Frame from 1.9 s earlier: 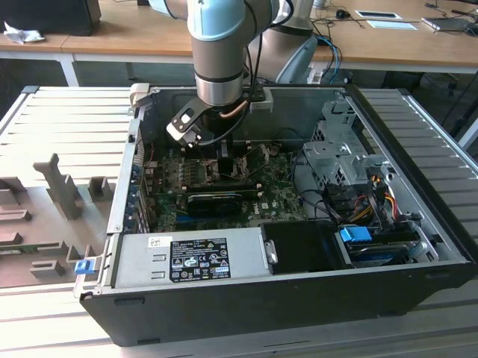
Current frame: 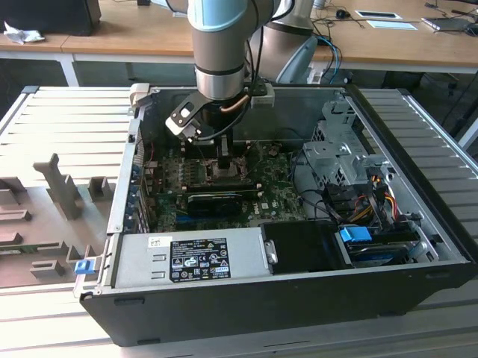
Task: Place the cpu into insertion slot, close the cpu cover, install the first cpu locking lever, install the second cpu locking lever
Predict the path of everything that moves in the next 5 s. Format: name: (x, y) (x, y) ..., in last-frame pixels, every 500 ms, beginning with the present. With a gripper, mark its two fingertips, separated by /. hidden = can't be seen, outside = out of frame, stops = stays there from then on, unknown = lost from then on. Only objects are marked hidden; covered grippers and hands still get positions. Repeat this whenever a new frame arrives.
gripper: (225, 172)/(225, 172) (225, 168)/(225, 168) (229, 168)/(229, 168) (231, 168)/(231, 168) (231, 165)/(231, 165) (231, 162)/(231, 162) (232, 158)/(232, 158) (234, 154)/(234, 154) (234, 152)/(234, 151) (234, 149)/(234, 149) (236, 148)/(235, 148)

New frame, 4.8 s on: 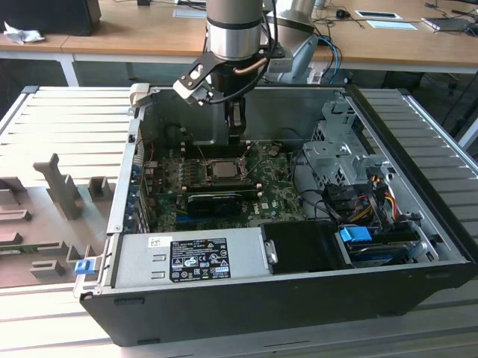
gripper: (234, 148)/(234, 148) (239, 148)/(238, 147) (240, 145)/(239, 144) (245, 144)/(245, 144) (251, 144)/(251, 144) (254, 145)/(254, 144) (258, 145)/(258, 145) (262, 145)/(262, 144) (266, 145)/(266, 144) (269, 144)/(269, 144) (271, 144)/(271, 144)

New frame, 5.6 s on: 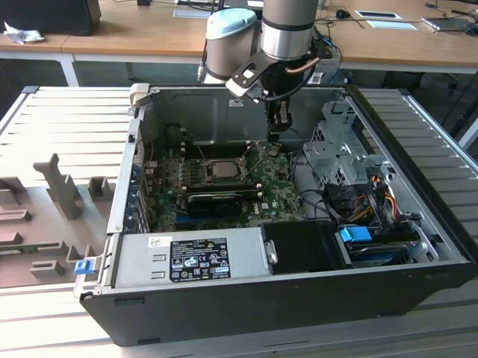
metal CPU socket cover: (253, 159) (253, 159) (253, 159) (253, 159) (253, 159) (253, 159) (251, 159) (246, 158) (243, 158) (238, 160) (233, 164)
gripper: (274, 144)/(274, 144) (279, 145)/(279, 145) (278, 149)/(278, 149) (277, 154)/(277, 154) (275, 155)/(275, 155) (272, 156)/(272, 155) (268, 156)/(268, 156) (261, 156)/(261, 156) (255, 156)/(255, 156) (252, 157)/(252, 156) (250, 157)/(250, 157)

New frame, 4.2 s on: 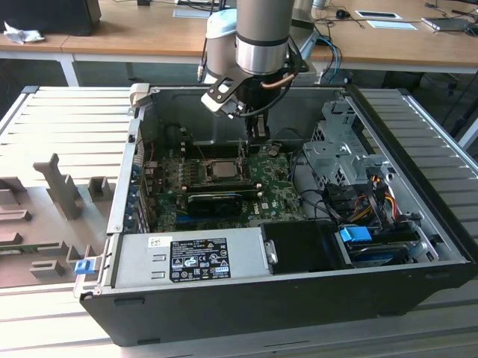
metal CPU socket cover: (241, 157) (236, 161) (231, 165) (226, 169) stops
gripper: (253, 157)/(253, 156) (251, 157)/(251, 157) (250, 157)/(250, 157) (249, 157)/(249, 157) (243, 162)/(243, 162) (238, 164)/(238, 164) (234, 165)/(234, 165) (226, 168)/(226, 168) (224, 169)/(223, 168) stops

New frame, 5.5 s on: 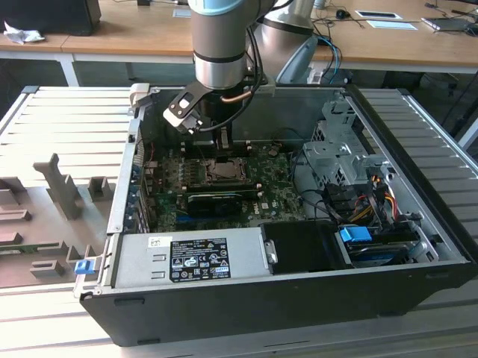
gripper: (222, 167)/(222, 166) (222, 165)/(222, 165) (222, 156)/(222, 156) (223, 151)/(223, 150) stops

